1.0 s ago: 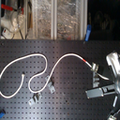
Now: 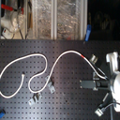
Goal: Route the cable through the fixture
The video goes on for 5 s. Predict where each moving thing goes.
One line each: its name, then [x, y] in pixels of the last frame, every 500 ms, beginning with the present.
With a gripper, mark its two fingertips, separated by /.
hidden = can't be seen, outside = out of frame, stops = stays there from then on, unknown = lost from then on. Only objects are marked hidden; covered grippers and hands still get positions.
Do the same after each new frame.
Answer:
white cable with red band: [43, 72] [43, 71] [42, 71] [42, 71] [42, 70] [42, 70] stops
robot gripper: [107, 78]/[106, 80] [104, 77]/[104, 79] [99, 80]/[99, 82] [95, 80]/[95, 83] [93, 80]/[94, 82] [92, 80]/[93, 82] [91, 81]/[92, 82] [90, 81]/[92, 82] [89, 80]/[91, 80] [88, 79]/[90, 79] [86, 77]/[89, 77]

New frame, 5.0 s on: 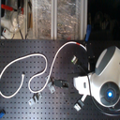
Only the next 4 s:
robot gripper: [86, 77]/[89, 77] [86, 74]/[88, 75] [85, 73]/[87, 74] [85, 72]/[88, 73] [86, 72]/[88, 72] [86, 71]/[88, 72] [86, 71]/[88, 72] [86, 71]/[88, 72] [85, 71]/[87, 73]

